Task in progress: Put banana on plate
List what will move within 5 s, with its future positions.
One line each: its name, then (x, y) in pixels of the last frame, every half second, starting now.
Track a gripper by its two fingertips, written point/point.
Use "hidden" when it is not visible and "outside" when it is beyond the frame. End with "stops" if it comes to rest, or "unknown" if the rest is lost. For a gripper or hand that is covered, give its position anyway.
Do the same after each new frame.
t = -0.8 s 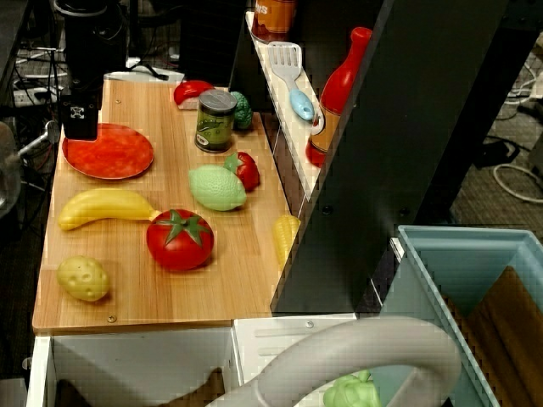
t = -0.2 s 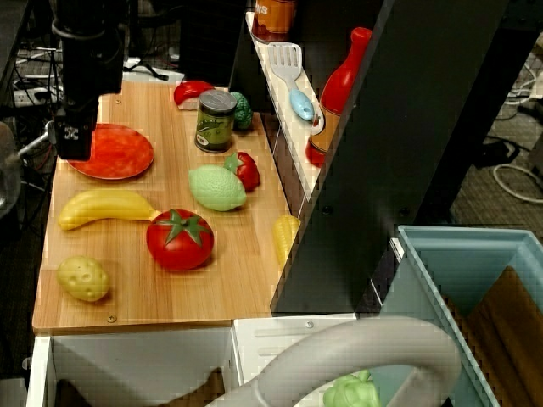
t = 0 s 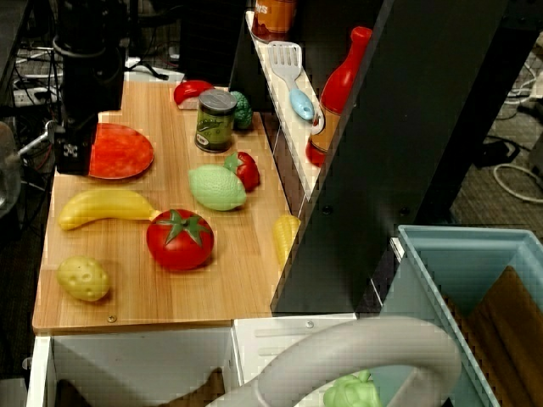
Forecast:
yellow toy banana: (105, 208) (104, 207) (97, 205) (90, 202) (83, 200) (94, 161) (101, 149) (107, 140) stops
black robot gripper: (73, 173)/(87, 136) (84, 203)/(95, 165) (82, 205)/(91, 172) (79, 207)/(87, 179) (76, 209)/(82, 186) (87, 168)/(92, 147) (95, 157)/(100, 136) (102, 146)/(107, 127) (104, 143)/(109, 124) stops

